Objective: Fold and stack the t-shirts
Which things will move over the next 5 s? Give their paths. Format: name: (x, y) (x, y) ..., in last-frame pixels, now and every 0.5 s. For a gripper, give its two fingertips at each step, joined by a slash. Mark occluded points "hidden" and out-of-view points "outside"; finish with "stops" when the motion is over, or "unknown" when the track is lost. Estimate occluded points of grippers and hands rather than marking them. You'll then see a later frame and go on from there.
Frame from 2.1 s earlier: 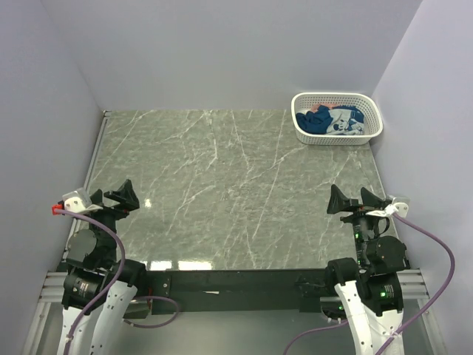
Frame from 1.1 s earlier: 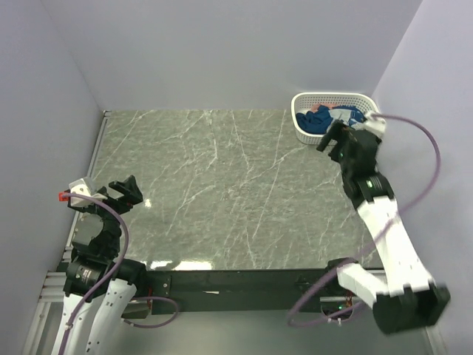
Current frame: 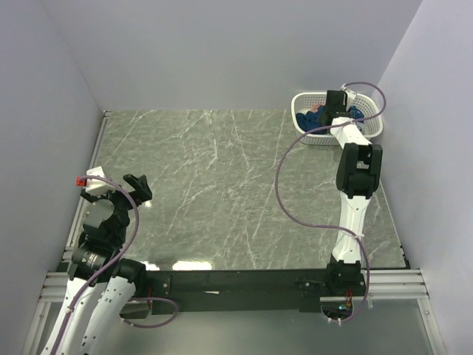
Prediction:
blue printed t-shirt: (330, 121) (327, 103) (314, 99) (272, 132) (207, 191) (205, 192) (205, 192) (198, 190) (202, 193) (200, 197) (200, 197)
robot's left gripper: (117, 184)/(144, 175) (118, 183)/(145, 175) (118, 183)/(145, 176) (122, 183)/(149, 176) (138, 189)/(161, 181) (173, 216)/(192, 205) (175, 214)/(185, 205) (160, 205)/(167, 195) (147, 207)/(154, 197) stops
robot's right gripper: (324, 122)/(333, 126) (334, 109)/(334, 109) (341, 60)/(341, 60) (265, 82)/(265, 82) (214, 169)/(228, 166) (264, 181)/(277, 182) (253, 184)/(264, 188) (249, 183)/(250, 184) (279, 149)/(281, 149) (282, 177)/(292, 179) (278, 196)/(290, 200)

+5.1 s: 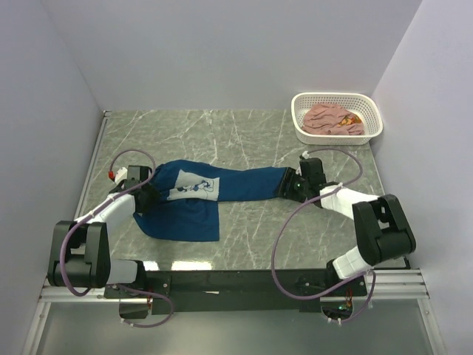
blue printed t-shirt: (200, 197) (213, 194) (221, 195) (225, 196) (225, 196) (225, 197) (222, 196) (222, 196) (221, 196) (229, 182) (232, 174)
robot's left gripper: (147, 208)/(156, 198) (146, 207)/(156, 198) (144, 188)/(157, 177) (171, 221)/(188, 211) (173, 234)/(185, 227) (171, 224)/(174, 222) (159, 209)/(159, 209) (161, 206)/(161, 206) (163, 203)/(163, 203) (143, 171)/(143, 171) (128, 164)/(128, 164)
robot's right gripper: (275, 192)/(286, 196) (286, 168)/(286, 168) (286, 142)/(296, 145) (281, 191)/(290, 192) (276, 200)/(284, 201) (279, 200)/(288, 201) (300, 197)/(313, 202) (305, 202)/(316, 210) (303, 198)/(308, 202) (321, 168)/(321, 168) (331, 159)/(331, 159)

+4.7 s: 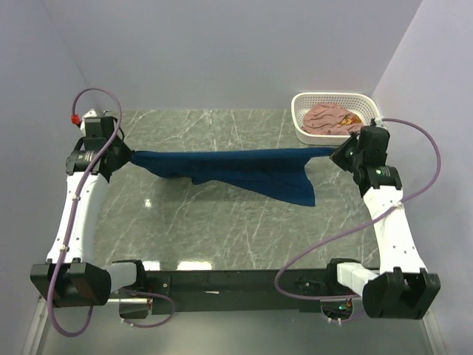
blue printed t-shirt: (236, 170) (228, 178) (227, 178) (224, 189) (220, 201) (217, 211) (218, 206) (223, 180) (222, 175) stops
robot's left gripper: (128, 155)/(128, 155) (129, 164)/(129, 164) (129, 163)/(129, 163) (134, 197)/(134, 197) (119, 214)/(134, 200) (150, 210)/(161, 201) (171, 208)/(179, 202) (176, 173)/(188, 165) (151, 195)/(168, 183) (155, 215)/(171, 205) (160, 209)/(170, 204)
robot's right gripper: (332, 153)/(332, 153) (330, 163)/(330, 163) (327, 162)/(327, 162) (314, 210)/(315, 210) (309, 217)/(317, 223) (289, 218)/(297, 221) (284, 206)/(291, 208) (284, 168)/(290, 170) (281, 188)/(290, 191) (277, 212)/(285, 214) (277, 214)/(285, 216)

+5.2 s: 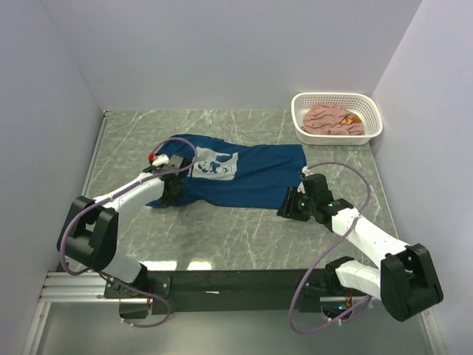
robot's left gripper: (170, 202)/(170, 202) (169, 174)/(172, 173) (162, 165)/(181, 157) (144, 167)/(161, 158) (151, 163)/(169, 159) (158, 164)/(170, 161) (158, 165)/(170, 163) (156, 170)/(169, 168) (165, 172)/(165, 172) (172, 210)/(173, 209) (152, 217)/(163, 208)

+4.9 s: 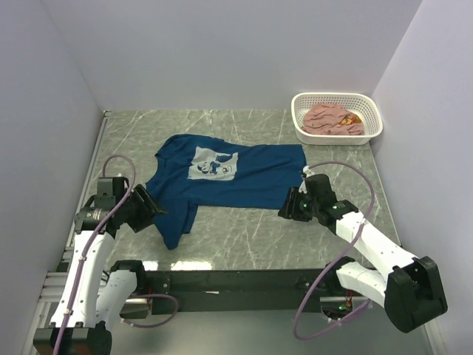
blue printed t-shirt: (218, 180) (218, 180) (217, 177) (215, 171) (215, 170) (214, 171) (211, 178) stops
robot's left gripper: (154, 221)/(166, 211) (164, 201)/(166, 199) (159, 190)/(160, 190) (153, 173)/(158, 170) (156, 184)/(161, 181) (186, 207)/(188, 207) (204, 220)/(208, 219) (170, 224)/(184, 217) (157, 233)/(169, 224) (166, 228)/(168, 227) (164, 223)/(164, 223)
robot's right gripper: (279, 213)/(287, 215) (291, 203)/(298, 204) (298, 195)/(303, 197) (297, 177)/(302, 180) (290, 189)/(296, 191) (280, 205)/(287, 206) (282, 210)/(288, 211) (283, 207)/(291, 208) (283, 208)/(292, 209) (285, 209)/(293, 210) (294, 202)/(307, 206)

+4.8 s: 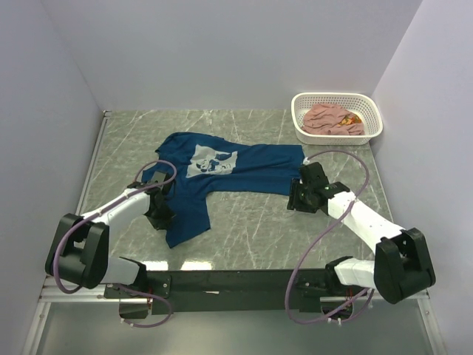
blue printed t-shirt: (211, 178) (214, 177) (214, 177) (213, 177) (213, 177) (213, 178) (214, 163) (201, 125) (190, 186) (214, 222) (221, 217)
robot's left gripper: (167, 227)/(167, 227) (164, 214)/(164, 214) (163, 214)/(163, 214) (163, 213)/(163, 213) (163, 213)/(163, 213) (161, 215)/(161, 215) (138, 166)/(138, 166) (56, 86)/(56, 86) (0, 99)/(0, 99) (146, 130)/(146, 130) (164, 140)/(164, 140)
robot's right gripper: (289, 207)/(300, 209) (294, 193)/(306, 197) (294, 195)/(305, 200) (294, 194)/(304, 198) (293, 193)/(304, 197) (298, 193)/(299, 193) (303, 169)/(303, 169) (341, 95)/(341, 95) (364, 126)/(364, 126) (308, 166)/(308, 166) (302, 156)/(302, 156)

